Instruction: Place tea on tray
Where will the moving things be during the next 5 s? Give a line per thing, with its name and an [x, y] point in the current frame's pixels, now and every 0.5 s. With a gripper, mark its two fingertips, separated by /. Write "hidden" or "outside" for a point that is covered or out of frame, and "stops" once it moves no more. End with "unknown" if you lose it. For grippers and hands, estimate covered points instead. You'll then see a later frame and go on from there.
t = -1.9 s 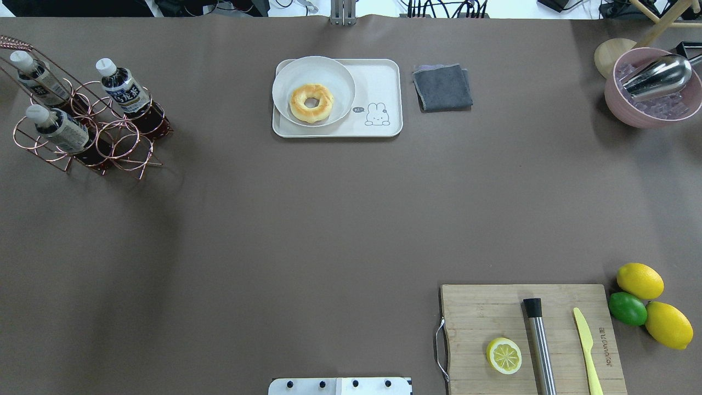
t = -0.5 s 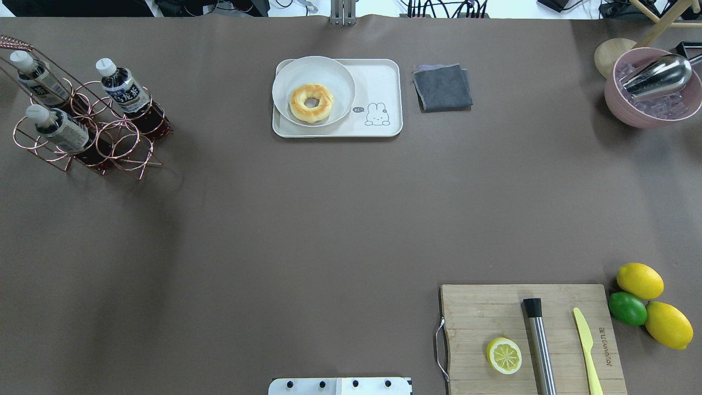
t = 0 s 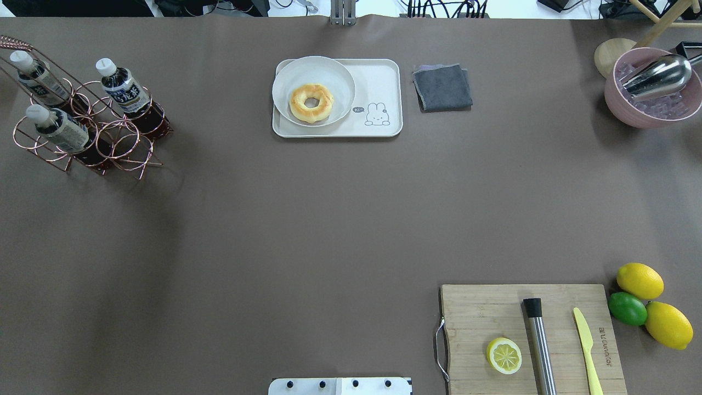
robot's left gripper: outside outside outside outside outside outside outside outside/[12, 136] [15, 113]/[61, 119] [20, 111]/[65, 119] [31, 115]/[61, 120]

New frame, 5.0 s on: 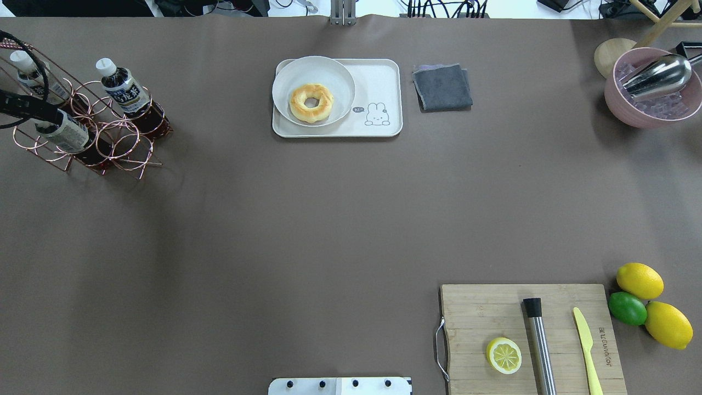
tea bottle with white cap: [71, 137] [71, 137] [53, 121] [33, 104] [14, 87] [113, 125] [216, 164] [281, 190] [337, 213] [339, 217] [339, 219]
robot's left gripper: [31, 114]/[61, 120] [38, 117]/[53, 120] [21, 104]/[37, 106] outside outside [35, 127]/[56, 127] [183, 144]/[204, 141] [286, 174]/[306, 172] [324, 200]/[343, 198] [330, 209]/[348, 207] [328, 209]/[346, 207]

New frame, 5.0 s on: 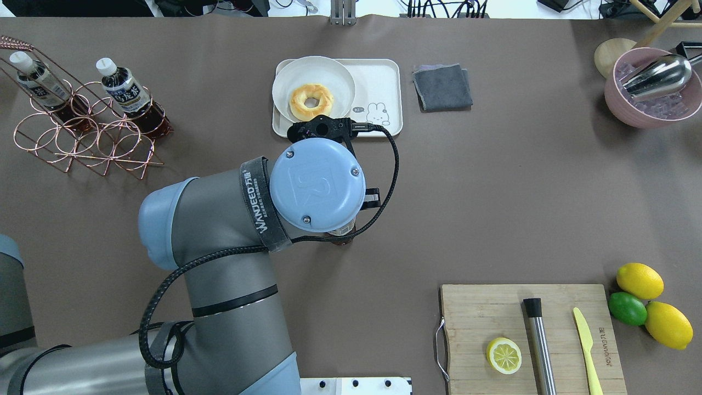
robot's left gripper: [328, 209]/[346, 207] [316, 210]/[352, 207] [300, 185]/[355, 183] [252, 155]/[304, 152] [189, 132]/[238, 133] [76, 122]/[126, 130] outside outside outside outside outside
robot's right gripper: outside outside outside outside outside outside outside [594, 66]/[639, 66] [442, 95]/[491, 101] [354, 158]/[410, 164] [325, 194]/[380, 198]

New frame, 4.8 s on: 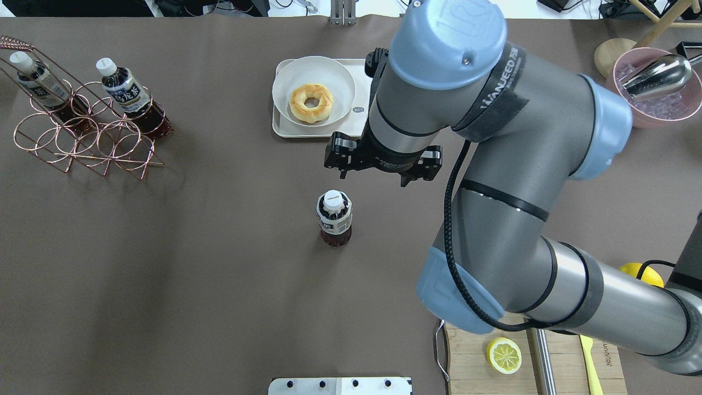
tea bottle with white cap: [335, 218] [335, 218] [335, 218] [335, 218] [336, 213] [338, 193] [342, 166] [379, 68] [390, 47] [385, 53] [375, 68]
robot's right gripper: [332, 186]/[388, 191] [314, 197]/[367, 200] [311, 192]/[363, 195] [317, 190]/[361, 193] [329, 190]/[348, 191] [330, 160]/[349, 161] [348, 90]/[367, 91] [377, 10]/[395, 11] outside [376, 10]/[392, 10] [374, 23]/[389, 23]

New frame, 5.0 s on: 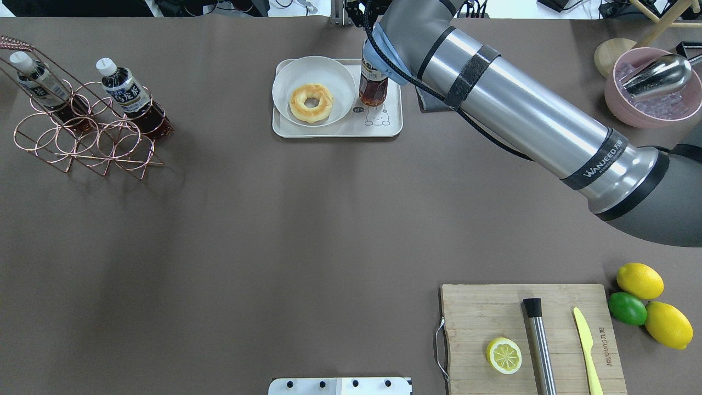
robot's right gripper: [373, 23]/[389, 24] [383, 23]/[399, 23] [383, 24]/[399, 23] [380, 27]/[396, 27] [373, 19]/[406, 19] [377, 1]/[430, 4] [501, 77]/[554, 70] [673, 103]/outside outside outside outside

